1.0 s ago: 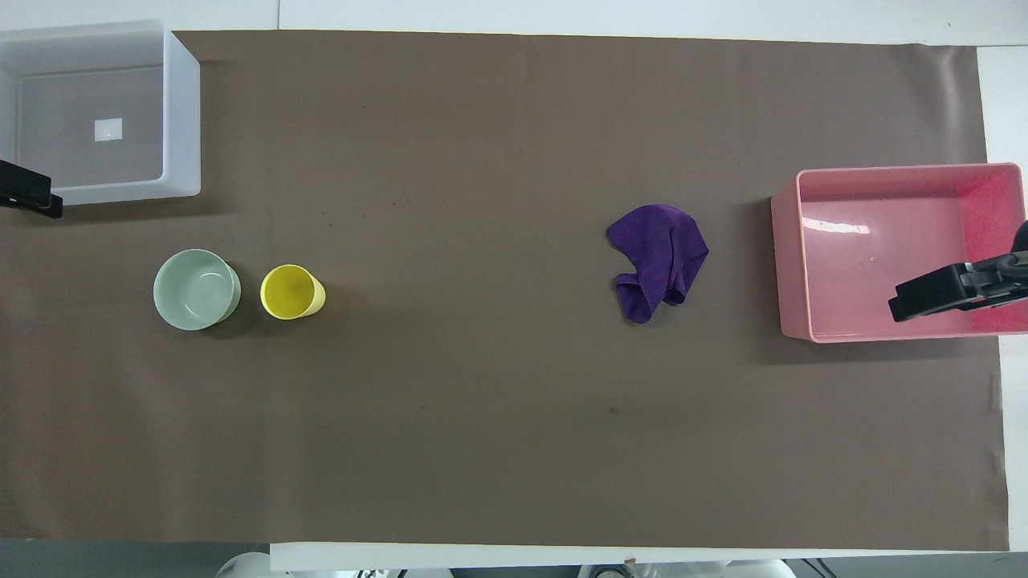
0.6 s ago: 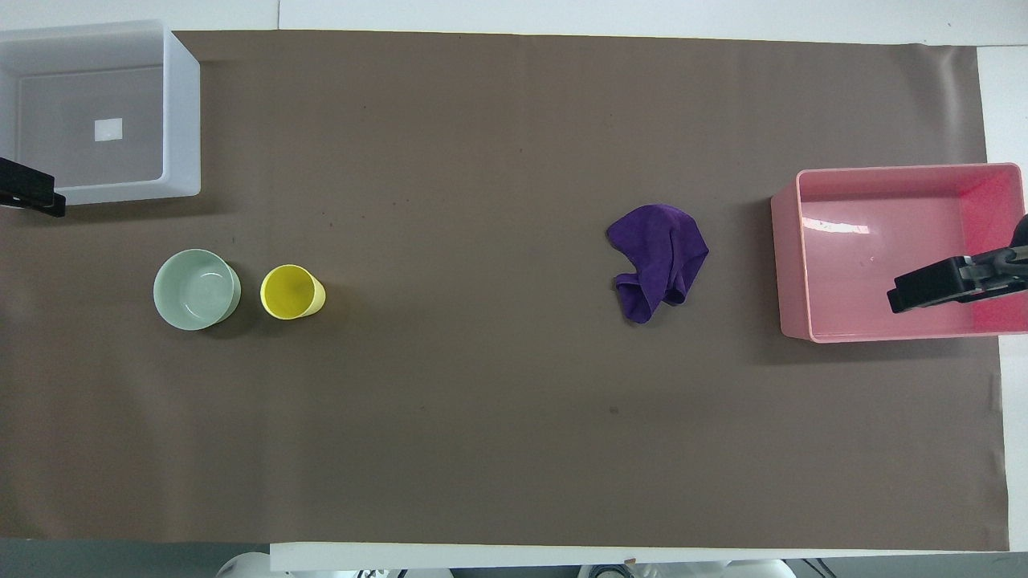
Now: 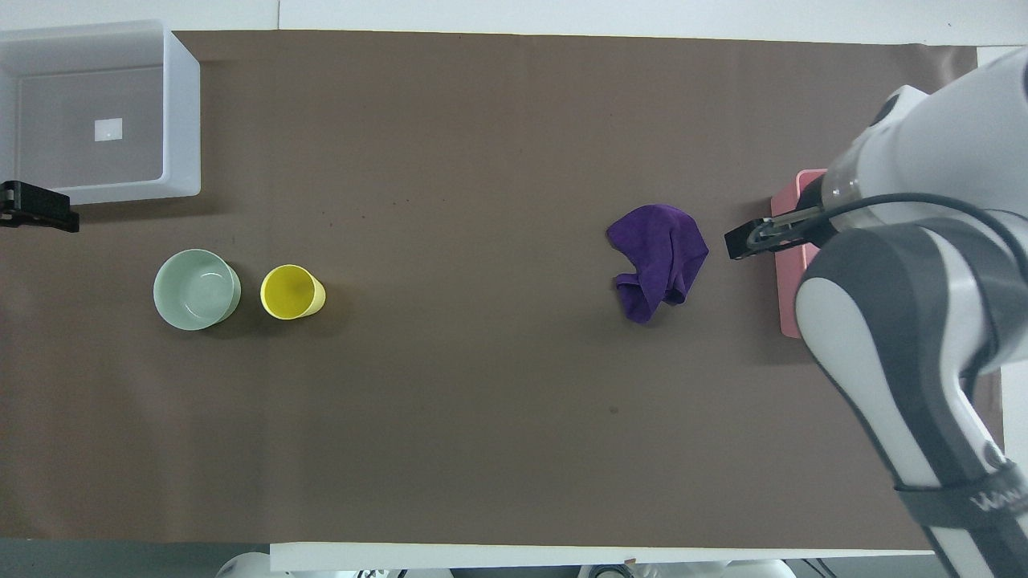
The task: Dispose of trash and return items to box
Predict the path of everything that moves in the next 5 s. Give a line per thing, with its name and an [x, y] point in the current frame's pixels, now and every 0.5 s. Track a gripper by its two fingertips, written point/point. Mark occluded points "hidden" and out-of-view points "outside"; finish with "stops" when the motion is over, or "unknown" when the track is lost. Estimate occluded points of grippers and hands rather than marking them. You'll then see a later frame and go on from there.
pale green bowl: [196, 289] [196, 289] [196, 290] [125, 227] [81, 130] [101, 99] [111, 100] stops
yellow cup: [292, 292] [292, 292] [292, 292] [292, 292] [292, 292] [292, 292] [292, 292] [292, 292] [292, 292] [291, 291] [195, 187]
purple cloth: [657, 260] [657, 260] [657, 260] [658, 260] [697, 249] [809, 250] [872, 257] [864, 262] [852, 267] stops
robot's left gripper: [67, 221]/outside [176, 291]/[115, 297] [184, 300]/[162, 303] [102, 261]/[100, 261] [41, 142]/[39, 143] [77, 105]/[68, 109] [57, 95]/outside [176, 253]/[103, 261] [270, 281]/[207, 286] [276, 292]/[255, 294] [171, 199]/[169, 200]
robot's right gripper: [813, 235]/[740, 251] [723, 234]/[664, 248] [695, 243]/[642, 255] [677, 250]/[654, 255] [701, 242]/[695, 243] [841, 242]/[835, 243] [914, 243]/[908, 245] [886, 251]/[878, 254] [909, 242]/[860, 261] [898, 249]/[830, 266] [911, 275]/[834, 288]

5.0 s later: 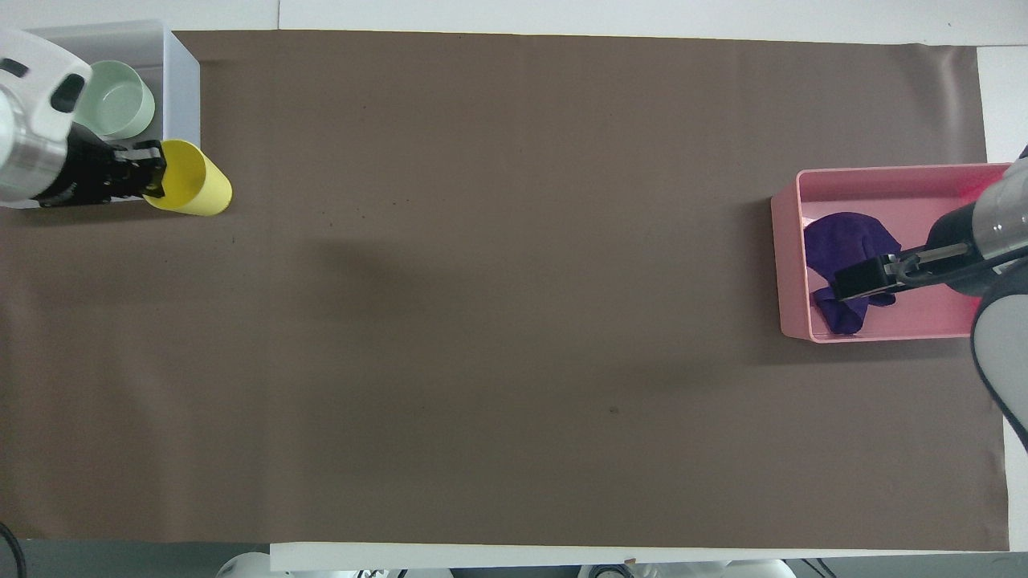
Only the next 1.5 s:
yellow cup: [186, 178] [68, 104] [104, 90] [100, 91]
robot's left gripper: [153, 188]/[151, 188] [34, 114]/[33, 115] [85, 97]/[69, 105] [72, 117]/[3, 138]
robot's right gripper: [915, 277]/[838, 290] [995, 273]/[906, 286] [980, 257]/[893, 271] [974, 252]/[887, 266]

